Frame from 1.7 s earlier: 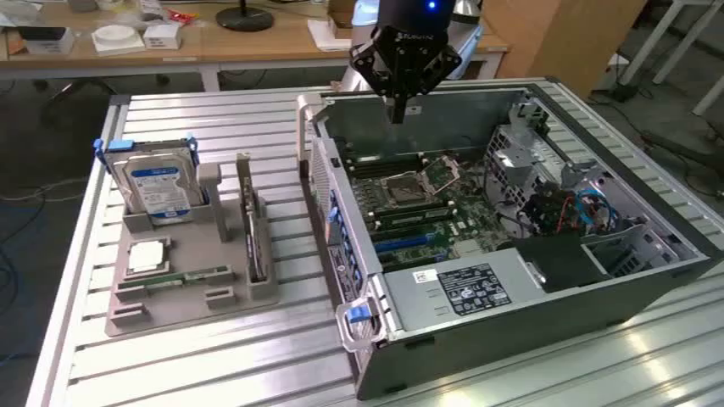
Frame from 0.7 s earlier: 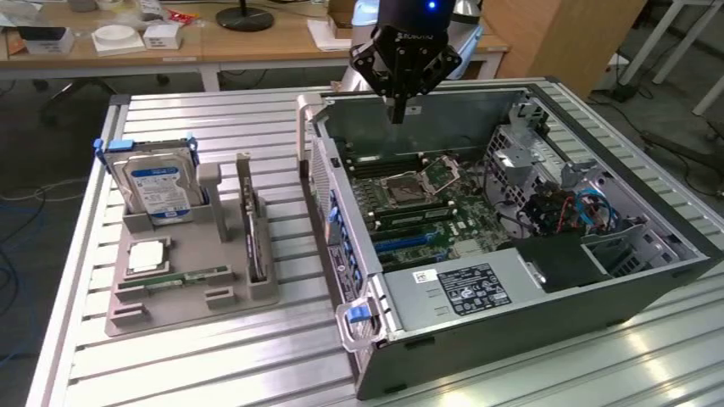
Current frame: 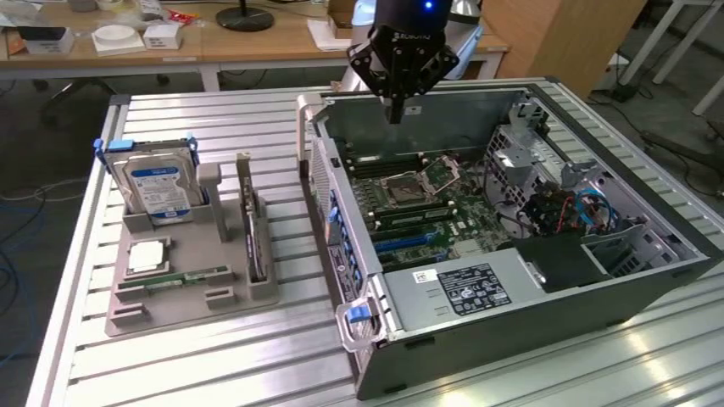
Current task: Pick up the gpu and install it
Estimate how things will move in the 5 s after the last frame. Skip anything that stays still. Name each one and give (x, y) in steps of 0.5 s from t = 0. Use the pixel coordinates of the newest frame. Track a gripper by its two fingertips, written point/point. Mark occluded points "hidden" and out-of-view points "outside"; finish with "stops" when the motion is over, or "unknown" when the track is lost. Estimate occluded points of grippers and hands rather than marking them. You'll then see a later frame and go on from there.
gripper: (391, 122)/(391, 122) (387, 123)/(387, 123) (385, 123)/(385, 123) (384, 123)/(383, 123) (382, 123)/(382, 123) (381, 123)/(381, 123) (380, 123)/(380, 123) (378, 124)/(378, 124) stops

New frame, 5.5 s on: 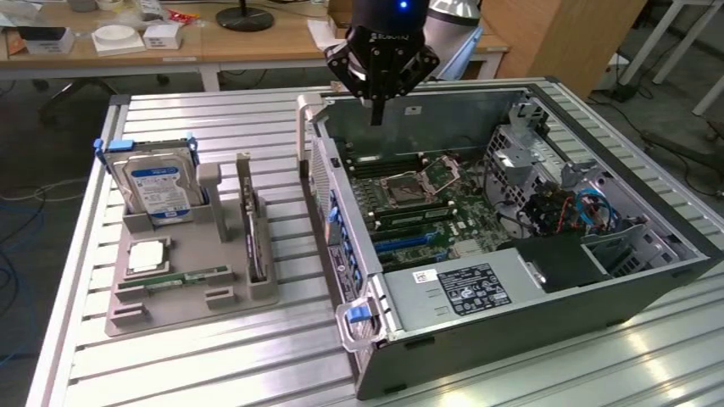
gripper: (373, 124)/(372, 124) (371, 124)/(371, 124) (370, 125)/(370, 125) (368, 125)/(368, 125) (367, 125)/(367, 125) (366, 125)/(366, 125) (364, 125)/(364, 125) (362, 125)/(362, 125) (359, 126)/(359, 126) (354, 126)/(354, 126) (350, 126)/(350, 127)

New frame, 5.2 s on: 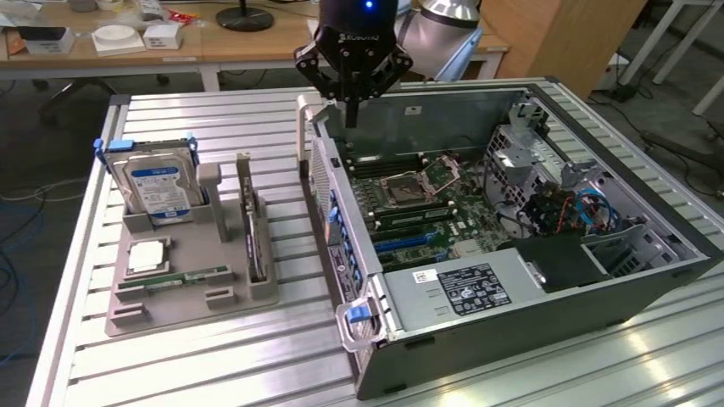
gripper: (348, 127)/(348, 127) (342, 127)/(342, 127) (330, 128)/(330, 128) (313, 130)/(312, 130) (295, 132)/(294, 132) (277, 134)/(277, 134) (257, 135)/(257, 135) (239, 137)/(239, 137) (220, 139)/(219, 139) stops

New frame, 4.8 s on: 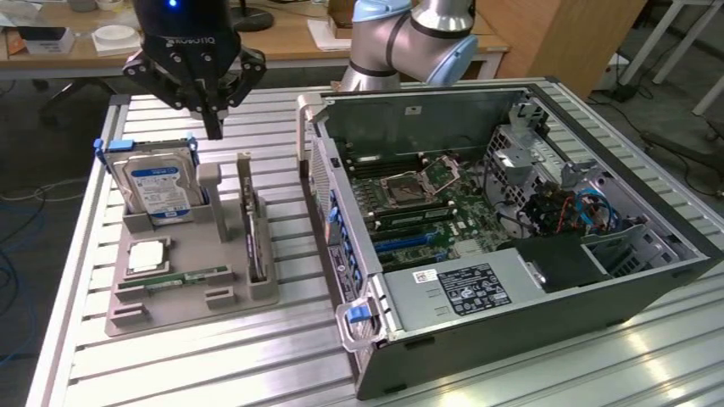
gripper: (217, 139)/(216, 140) (220, 139)/(213, 140) (230, 138)/(201, 140) (234, 139)/(194, 142) (235, 150)/(194, 155) (241, 163)/(201, 168) (256, 167)/(217, 173) (257, 174)/(219, 179) (258, 180)/(220, 185) (258, 186)/(221, 191) (259, 192)/(223, 197)

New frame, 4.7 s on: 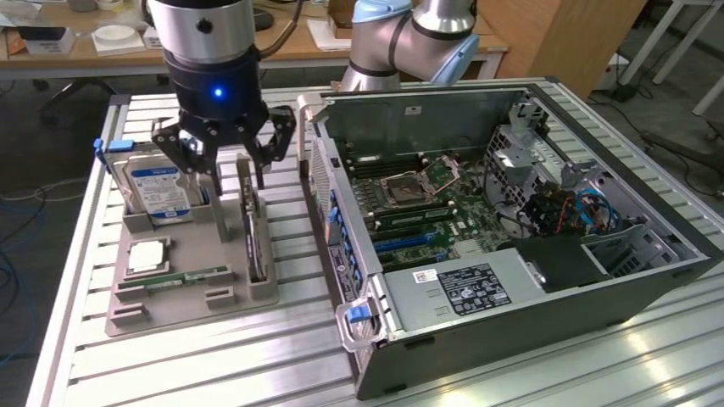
gripper: (259, 188)/(222, 194) (260, 194)/(223, 200) (258, 199)/(222, 205) (259, 204)/(224, 210) (260, 208)/(225, 214) (260, 213)/(226, 219) (261, 218)/(227, 223) (262, 221)/(228, 225) (262, 221)/(228, 225) (262, 222)/(228, 227) (262, 225)/(229, 231)

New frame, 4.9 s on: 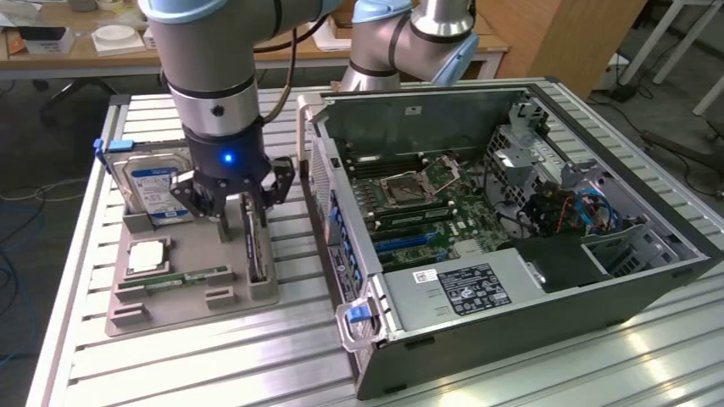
gripper: (262, 225)/(229, 231) (263, 228)/(230, 234) (263, 232)/(231, 238) (263, 231)/(231, 237) (263, 234)/(232, 240) (264, 235)/(232, 241) (263, 235)/(233, 241) (258, 237)/(238, 241) stops

